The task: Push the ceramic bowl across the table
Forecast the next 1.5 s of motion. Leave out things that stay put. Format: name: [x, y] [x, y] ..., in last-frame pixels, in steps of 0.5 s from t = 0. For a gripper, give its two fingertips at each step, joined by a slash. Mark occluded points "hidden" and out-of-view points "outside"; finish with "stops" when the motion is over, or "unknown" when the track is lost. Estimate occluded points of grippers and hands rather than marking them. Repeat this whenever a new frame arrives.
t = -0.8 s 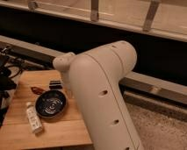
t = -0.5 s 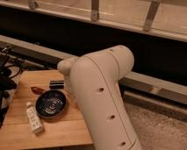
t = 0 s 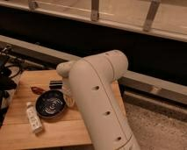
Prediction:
dark patterned ceramic bowl: [51, 105] [45, 104] [41, 105] [37, 105]
white plastic bottle: [34, 119] [30, 121] [28, 122] [25, 123]
robot's right gripper: [70, 106]/[73, 106] [65, 105]/[66, 105] [61, 105]/[62, 105] [56, 105]/[57, 105]

